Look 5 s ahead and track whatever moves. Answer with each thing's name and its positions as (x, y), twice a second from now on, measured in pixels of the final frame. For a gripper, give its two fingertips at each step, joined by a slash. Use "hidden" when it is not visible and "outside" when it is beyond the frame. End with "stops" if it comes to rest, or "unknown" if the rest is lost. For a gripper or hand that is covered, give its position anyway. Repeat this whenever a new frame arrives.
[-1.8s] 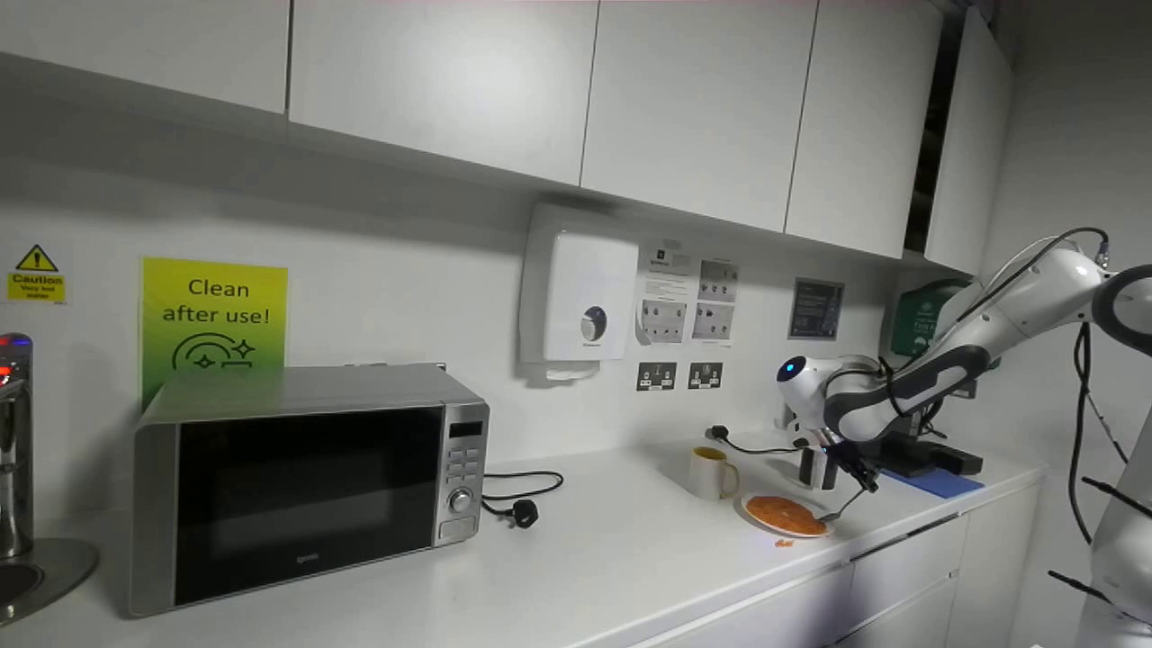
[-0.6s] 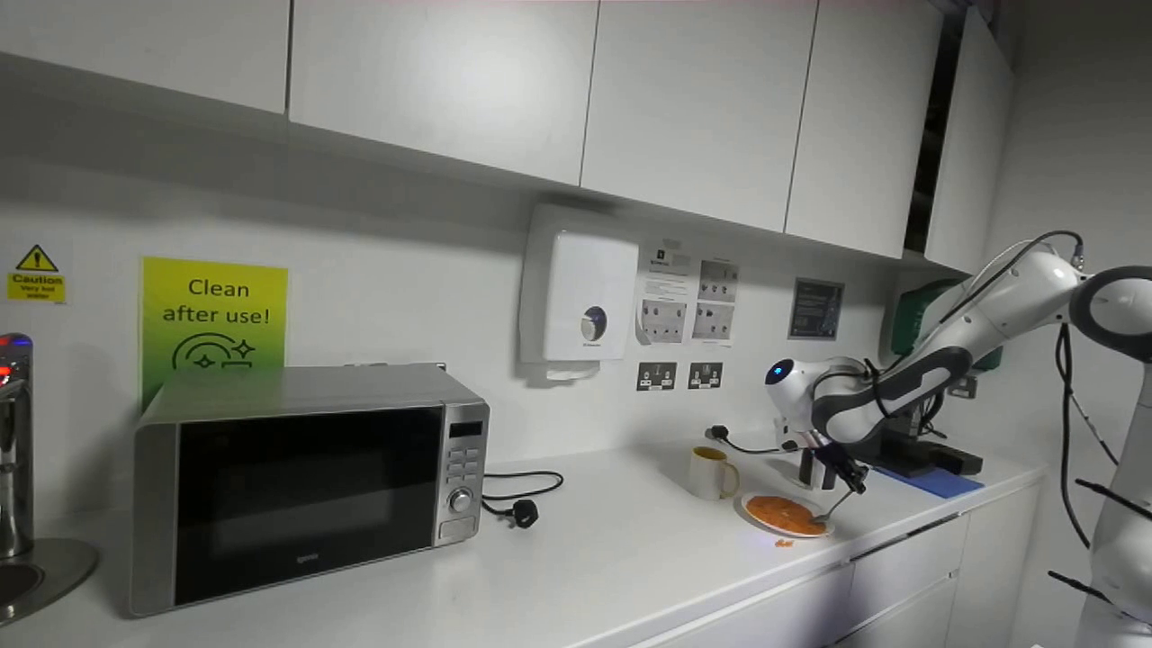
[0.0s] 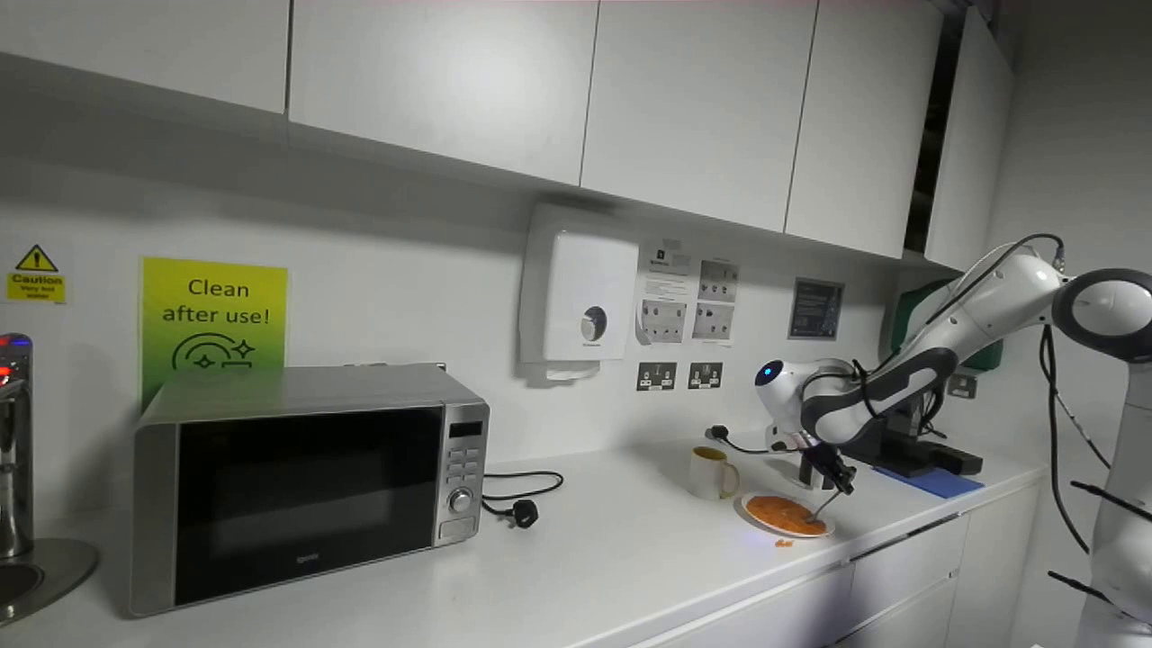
metal spoon: (821, 509) (809, 507) (799, 506) (796, 506) (794, 506) (795, 505) (797, 502) (795, 496) (792, 487) (790, 480) (784, 468)
gripper: (843, 489)/(848, 491) (828, 494)/(833, 496) (817, 494)/(821, 496) (809, 494)/(814, 497) (807, 494)/(812, 496) (811, 493)/(816, 496) (815, 490)/(820, 494) (818, 481)/(822, 484) (817, 474)/(821, 477) (813, 466)/(817, 470) (808, 455)/(813, 459)

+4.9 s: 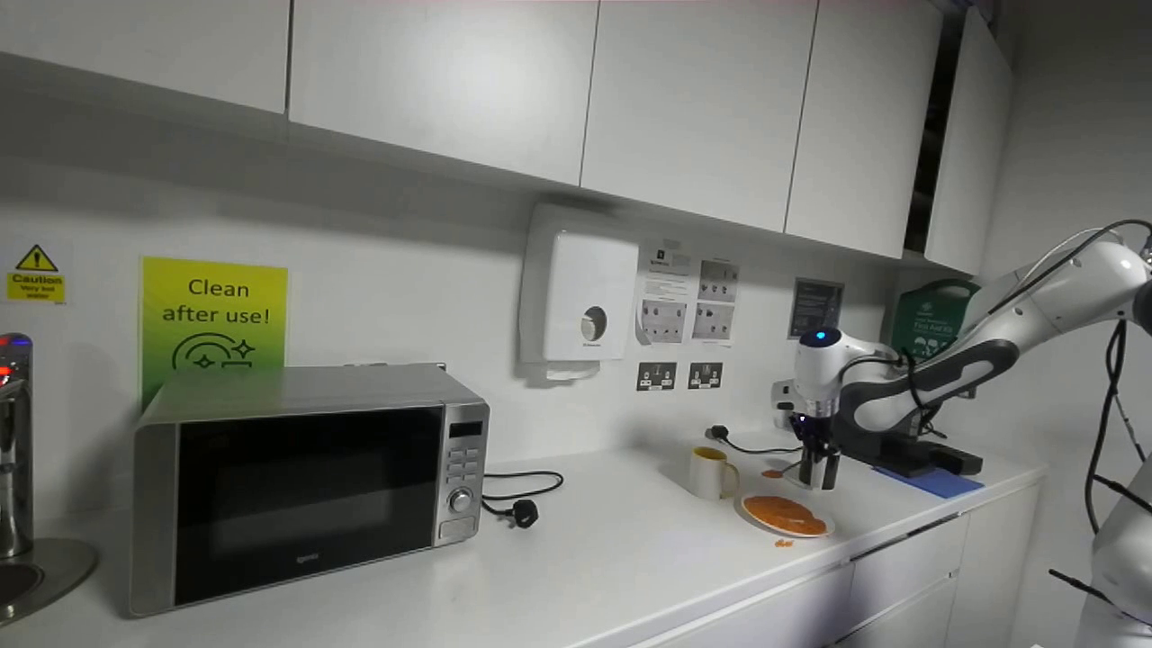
metal spoon: (785, 470) (782, 455) (775, 444) (767, 438) (757, 433) (749, 432) (742, 432) (738, 435) (735, 438) stops
gripper: (809, 457)/(813, 460) (806, 443)/(810, 447) (801, 432)/(805, 436) (791, 428)/(795, 431) (781, 424)/(785, 427) (771, 423)/(774, 426) (765, 423)/(768, 426) (761, 425)/(764, 428) (756, 427)/(759, 430) stops

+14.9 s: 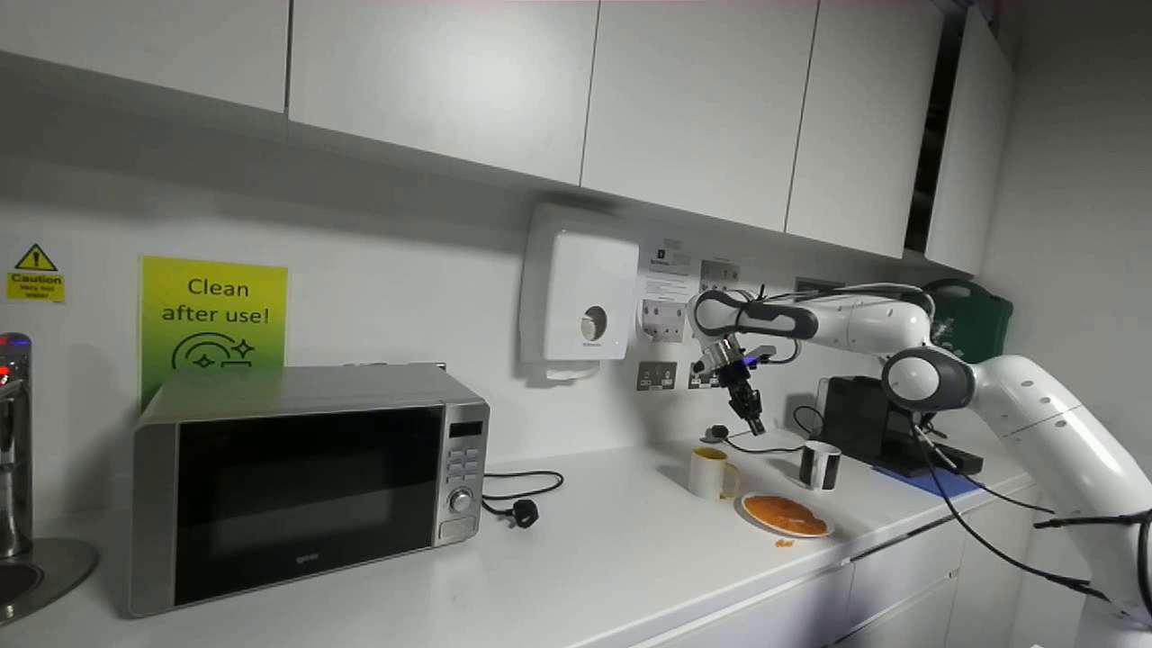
metal spoon: (727, 437) (727, 438) (728, 439) (736, 441) (740, 439) (739, 438) (734, 433) (743, 429) (771, 432) (792, 454) (807, 480)
gripper: (759, 436)/(761, 435) (759, 439)/(761, 438) (761, 438)/(763, 438) (769, 439)/(771, 438) (772, 439)/(774, 438) (771, 438)/(774, 437) (762, 430)/(765, 430) (768, 422)/(771, 423) (796, 423)/(799, 424) (825, 435)/(829, 435) (833, 471)/(838, 473)

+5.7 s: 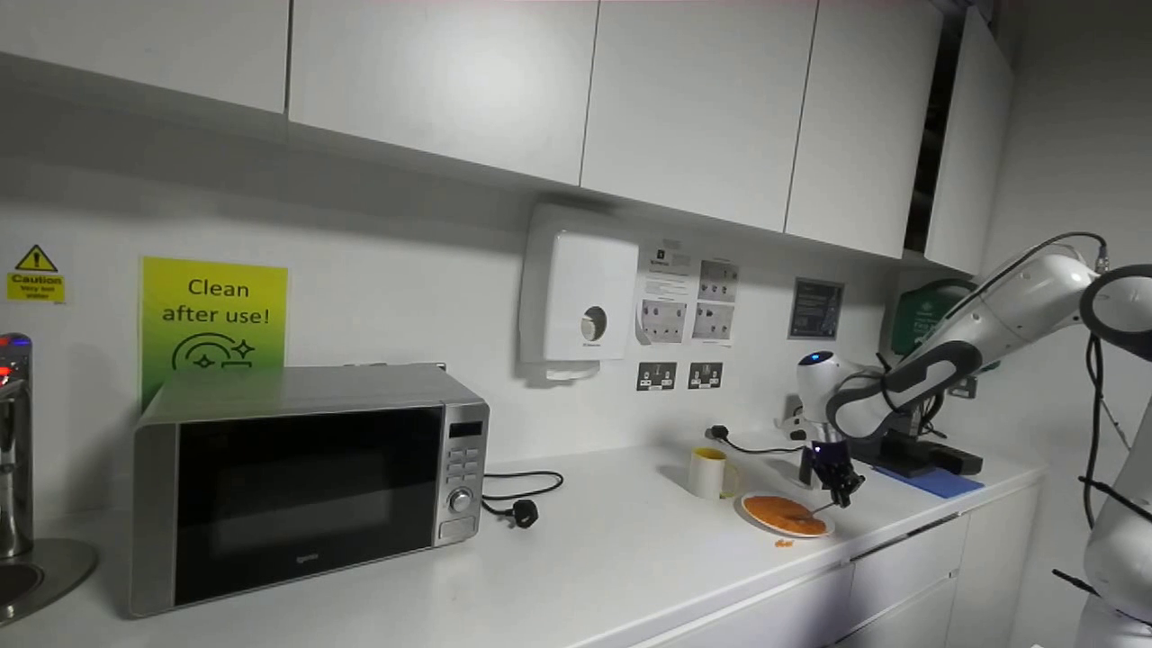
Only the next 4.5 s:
gripper: (838, 503)/(843, 505) (823, 500)/(827, 503) (817, 498)/(821, 501) (816, 495)/(826, 503) (812, 486)/(837, 507) (831, 482)/(858, 500) (820, 454)/(837, 468) (813, 425)/(815, 434) (803, 401)/(792, 406) (803, 400)/(791, 405)

